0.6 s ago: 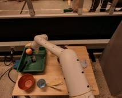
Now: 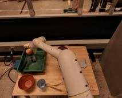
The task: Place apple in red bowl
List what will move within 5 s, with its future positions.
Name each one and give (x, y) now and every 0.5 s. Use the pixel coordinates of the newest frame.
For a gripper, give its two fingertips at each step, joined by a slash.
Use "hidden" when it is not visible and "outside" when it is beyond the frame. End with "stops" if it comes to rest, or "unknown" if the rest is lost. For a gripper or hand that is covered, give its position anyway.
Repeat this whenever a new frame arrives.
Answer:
robot's right gripper: (33, 53)/(23, 48) (33, 53)/(23, 47) (33, 54)/(24, 48) (32, 54)/(23, 48) (32, 54)/(22, 48) (30, 54)/(23, 49) (29, 53)/(23, 49) (26, 50)/(25, 50) (26, 49)/(25, 48) stops

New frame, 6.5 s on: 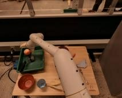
robot's right gripper: (30, 54)/(20, 49) (30, 54)/(20, 49) (30, 54)/(22, 50) (31, 54)/(22, 50) (30, 54)/(23, 51) (28, 54)/(25, 52) (26, 52)/(25, 52) (26, 51)/(26, 51) stops

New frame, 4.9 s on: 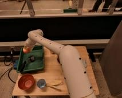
apple: (26, 50) (26, 51) (27, 52) (26, 53) (26, 55) (26, 58) (26, 61) (26, 63) (27, 66) (27, 69) (26, 71)
robot's right gripper: (26, 50)/(25, 50) (26, 51)/(25, 51) (26, 52)/(25, 52) (26, 54)/(25, 53) (26, 56)/(25, 55) (26, 58)/(25, 57) (26, 61)/(25, 61) (26, 64)/(25, 63) (26, 66)/(26, 66) (27, 69)/(26, 69) (26, 71)/(25, 71)

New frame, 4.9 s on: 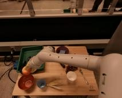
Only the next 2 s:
apple: (26, 71) (26, 72) (26, 74) (26, 74) (26, 75)
robot's right gripper: (26, 71)/(25, 71) (26, 73)/(25, 72) (26, 74)/(25, 73) (26, 75)/(24, 74) (26, 76)/(23, 75)

